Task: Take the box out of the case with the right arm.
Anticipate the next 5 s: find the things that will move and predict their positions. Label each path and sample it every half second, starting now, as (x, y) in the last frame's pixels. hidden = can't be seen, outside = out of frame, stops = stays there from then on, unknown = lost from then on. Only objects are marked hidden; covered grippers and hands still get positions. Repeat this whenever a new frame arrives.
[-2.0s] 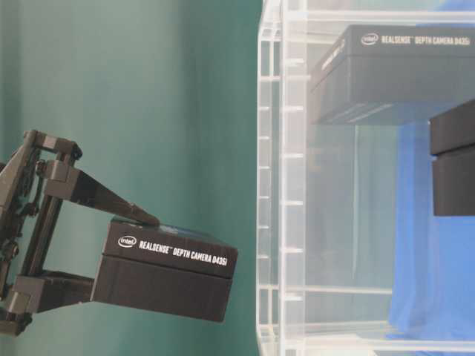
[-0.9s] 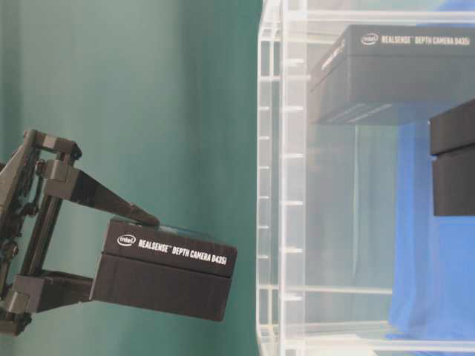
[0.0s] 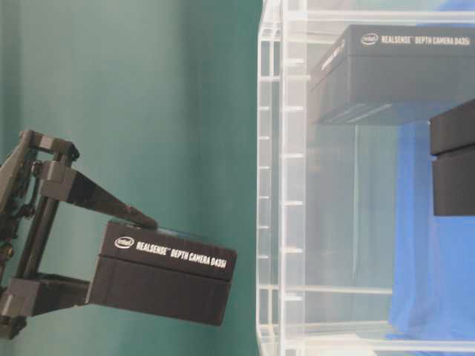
black RealSense camera box: (162, 272) (137, 300) (104, 319) (93, 323) (219, 334) (408, 341) (441, 330) (449, 330) (456, 329) (455, 320) (455, 325)
robot's right gripper: (117, 254) (93, 274) (30, 308) outside (106, 354) outside outside outside outside outside (282, 328)

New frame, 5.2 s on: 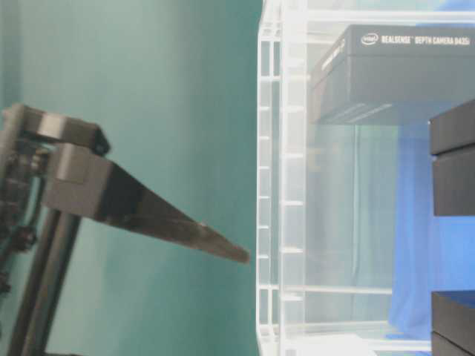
robot's right gripper: (189, 318) (180, 273) (145, 106) outside outside outside outside outside outside outside (206, 82)

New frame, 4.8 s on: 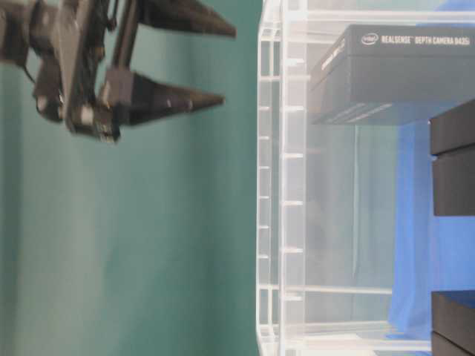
robot's right gripper: (203, 65) (207, 84) (213, 89) (213, 89) (212, 88) (220, 90) (257, 87) (296, 90) (324, 88) (329, 89) (329, 89)

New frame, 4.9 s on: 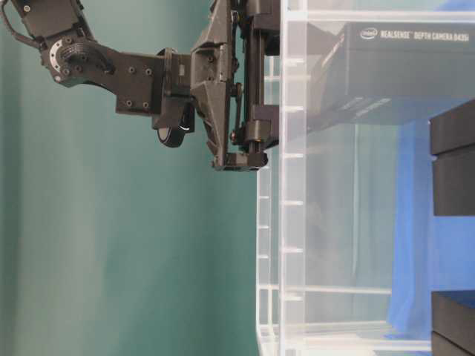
black RealSense camera box: (396, 73) (396, 73) (350, 79) (232, 85) (185, 80) (164, 75) (162, 69) (161, 62) (145, 45) (133, 21) (190, 7)
robot's right gripper: (329, 89) (328, 90) (280, 92) (170, 96) (112, 92) (110, 89) (109, 84) (107, 82) (80, 52) outside outside

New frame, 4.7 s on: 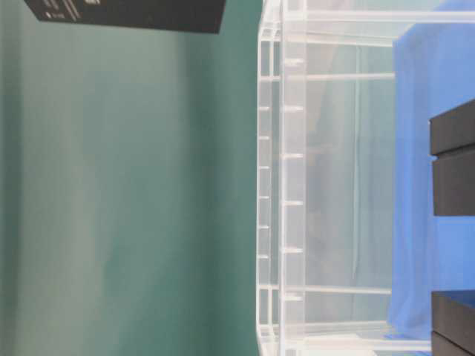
black RealSense camera box: (130, 9) (233, 6) (340, 3) (438, 3) (454, 6) (462, 11) stops

